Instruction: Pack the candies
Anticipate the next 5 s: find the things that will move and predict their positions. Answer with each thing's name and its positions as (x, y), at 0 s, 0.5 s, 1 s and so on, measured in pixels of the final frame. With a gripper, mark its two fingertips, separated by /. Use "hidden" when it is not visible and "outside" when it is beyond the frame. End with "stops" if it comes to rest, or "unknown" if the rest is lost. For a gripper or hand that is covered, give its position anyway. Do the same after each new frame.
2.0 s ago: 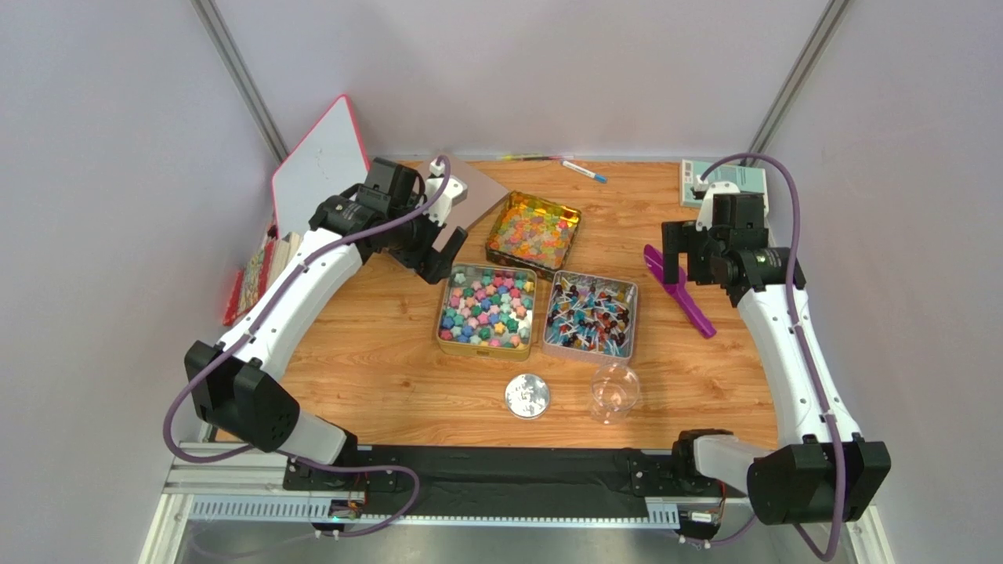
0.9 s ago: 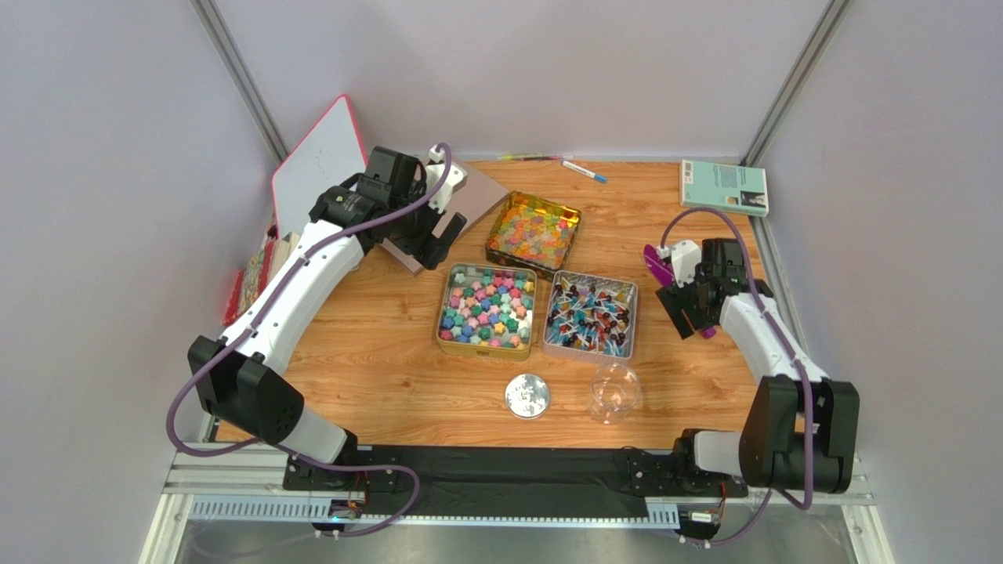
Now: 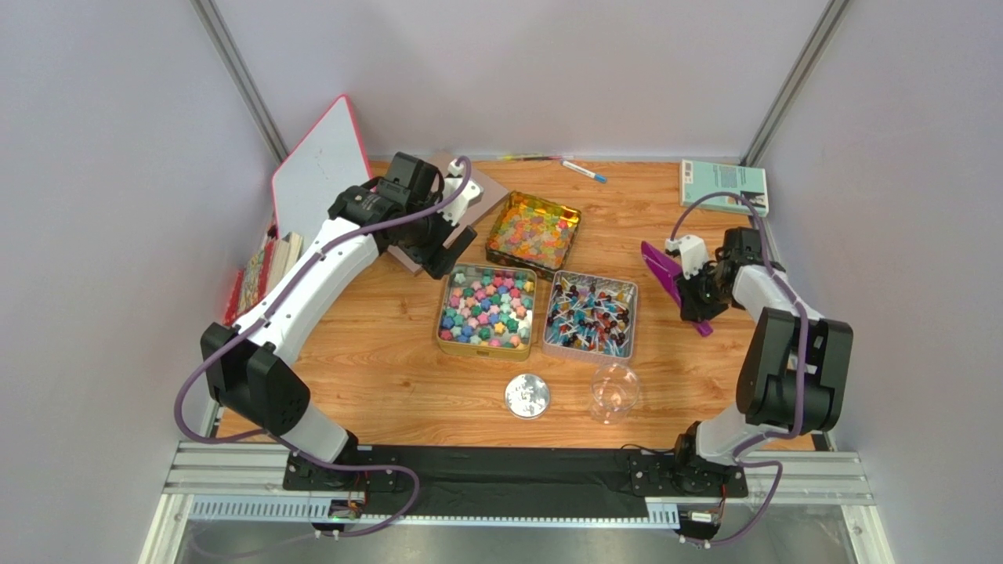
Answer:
purple scoop: (671, 282) (612, 225) (571, 247) (556, 255) (556, 257) (553, 263) (553, 257) (561, 231) (558, 237) (555, 237) (560, 226)
robot's left gripper: (422, 242)/(451, 269) (492, 179)/(505, 197) (512, 204)/(521, 231) (521, 220)/(525, 241) (524, 229)/(526, 236) (526, 233)/(526, 233) (520, 229)/(520, 229) (523, 219)/(523, 219) (522, 221)/(522, 221) (520, 221)/(520, 221) (507, 225)/(513, 227)
robot's right gripper: (687, 314)/(691, 311) (641, 265)/(643, 258) (602, 285)/(602, 279) (590, 286)/(590, 279) (588, 288)/(588, 281) (605, 298)/(608, 284) (612, 295)/(643, 247) (598, 274)/(626, 235) (585, 270)/(604, 238) (579, 273)/(589, 253) (589, 254)/(594, 243)

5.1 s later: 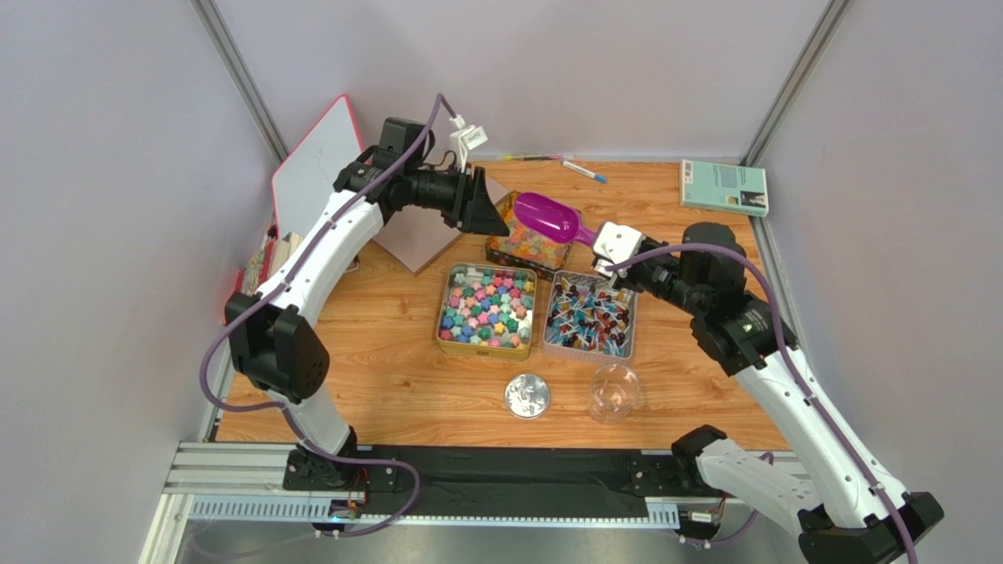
purple scoop: (561, 224) (589, 297) (625, 318) (643, 322) (640, 318) (627, 318) (613, 313) (600, 315) (590, 317) (580, 306) (582, 305)
robot's left gripper: (499, 225)/(509, 231) (431, 260)/(450, 283) (463, 252)/(481, 273) (478, 250)/(496, 267) (477, 253)/(495, 270) (471, 252)/(491, 269) (468, 252)/(488, 269) (464, 254)/(485, 271) (456, 252)/(477, 270) (453, 251)/(474, 270) (455, 242)/(475, 261)
robot's right gripper: (596, 249)/(602, 238) (616, 298)/(617, 287) (637, 321)/(640, 312) (664, 326)/(669, 317) (660, 323)/(665, 314) (655, 327)/(658, 318) (643, 321)/(646, 313) (628, 326)/(632, 319) (615, 337)/(620, 330) (604, 333)/(610, 327) (606, 337)/(613, 331)

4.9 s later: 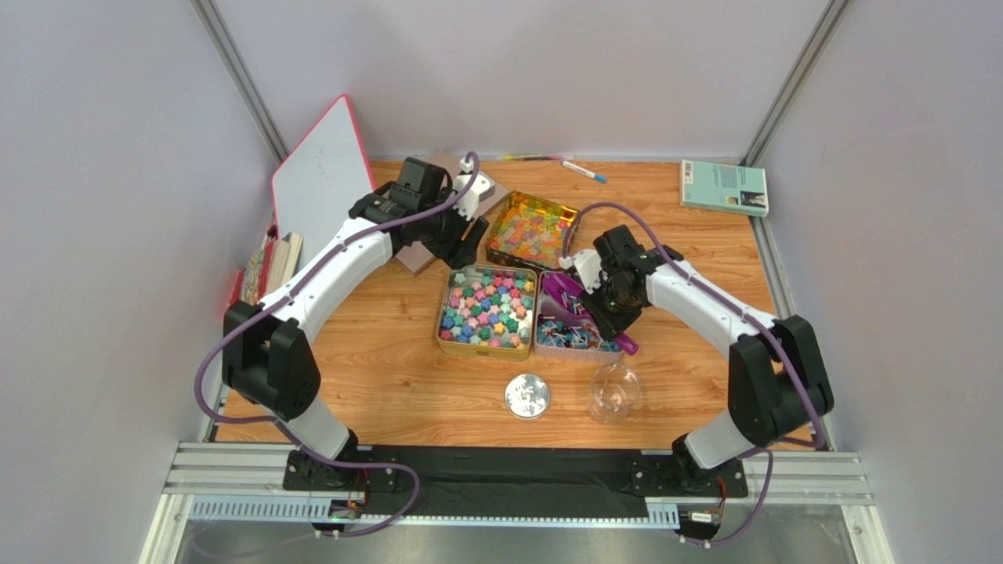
purple scoop: (578, 304) (597, 310) (629, 338) (653, 350) (667, 350) (668, 342) (651, 324) (655, 300) (697, 302) (708, 305) (710, 309)
clear plastic jar: (614, 393) (614, 393) (614, 393) (614, 393) (614, 393) (614, 393) (614, 393) (614, 393) (614, 393) (611, 393) (579, 399)
robot's left gripper: (454, 241)/(475, 260) (451, 232)/(472, 252) (448, 245)/(469, 266) (456, 248)/(476, 269) (455, 246)/(476, 267) (454, 248)/(476, 268) (477, 262)/(497, 284) (554, 318)/(566, 336) (588, 343)/(601, 364) (591, 358)/(601, 375) (571, 371)/(571, 371)
robot's right gripper: (605, 336)/(612, 330) (636, 324)/(642, 315) (696, 368)/(698, 356) (720, 359)/(720, 347) (731, 346)/(728, 335) (732, 337)/(727, 326) (732, 334)/(729, 323) (721, 348)/(729, 339) (741, 367)/(752, 360) (747, 372)/(759, 366) (747, 376)/(759, 370)

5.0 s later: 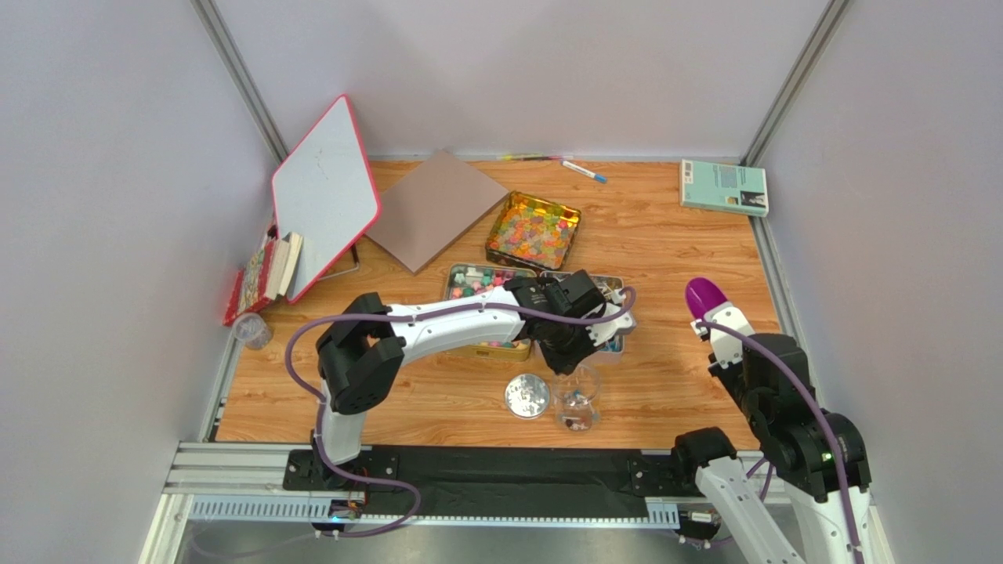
purple scoop: (710, 309) (703, 314) (701, 315) (697, 314) (681, 307) (644, 300) (623, 289) (615, 294) (611, 299) (603, 319) (603, 317)
clear plastic jar: (578, 399) (539, 382) (536, 382) (543, 388) stops
round silver lid: (528, 396) (495, 386) stops
robot's left gripper: (571, 371)/(571, 371) (530, 352)/(530, 352) (530, 352)/(531, 354) (543, 359)/(544, 364) (544, 320)/(551, 342) (539, 245)/(550, 261) (570, 277)/(575, 286) (578, 275)/(583, 281) (579, 276)/(579, 276) (559, 288)/(559, 288) (562, 286)/(562, 286)
robot's right gripper: (747, 376)/(759, 370) (741, 381)/(752, 375) (740, 380)/(751, 374) (739, 380)/(750, 373) (725, 360)/(735, 352) (682, 345)/(689, 336) (666, 328)/(672, 317) (663, 328)/(668, 317) (658, 341)/(683, 298) (653, 353)/(684, 311) (636, 365)/(656, 322)

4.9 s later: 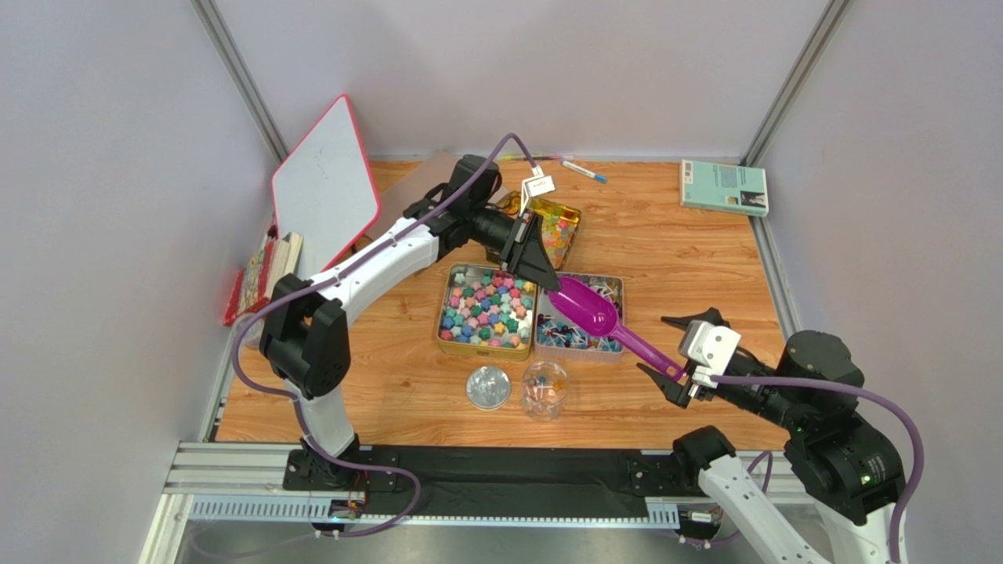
purple scoop: (603, 318) (603, 311) (604, 307) (606, 304) (610, 308) (586, 284) (548, 269) (528, 278) (516, 282) (514, 294) (504, 310)
robot's left gripper: (561, 287)/(561, 287) (564, 282)/(564, 282) (565, 280)/(565, 280) (566, 280)/(566, 280) (561, 272)/(564, 276) (450, 297)/(458, 311) (413, 315)/(413, 315) (418, 335)/(418, 335) (409, 330)/(409, 330) stops
robot's right gripper: (637, 363)/(658, 320) (631, 360)/(647, 325) (628, 341)/(638, 321) (630, 343)/(639, 324) (641, 339)/(645, 328) (632, 282)/(631, 271) (573, 258)/(568, 249) (556, 250)/(549, 243) (549, 248)/(542, 241) (550, 263)/(544, 256) (542, 280)/(537, 273)

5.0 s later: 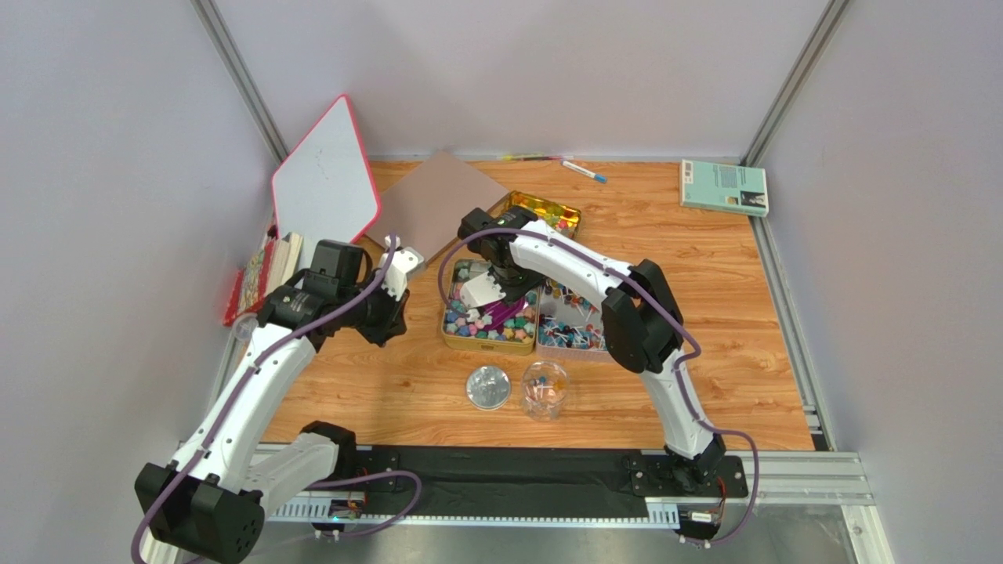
purple scoop: (505, 310) (489, 315) (475, 306) (475, 309) (507, 263) (574, 313) (576, 338) (561, 355) (543, 341) (522, 319) (486, 294)
robot's left gripper: (405, 329)/(405, 329) (403, 328)/(403, 328) (400, 326)/(400, 326) (395, 324)/(395, 324) (392, 314)/(392, 314) (394, 293)/(394, 293) (392, 287)/(392, 287) (385, 283)/(399, 291) (401, 277)/(415, 285) (455, 282)/(463, 281) (459, 280)/(465, 279)
robot's right gripper: (543, 280)/(537, 273) (525, 288)/(521, 280) (516, 299)/(513, 291) (514, 307)/(511, 299) (540, 271)/(539, 262) (637, 297)/(632, 288) (632, 300)/(625, 291) (615, 311)/(608, 302) (619, 314)/(613, 304) (590, 304)/(586, 293) (553, 283)/(551, 272)

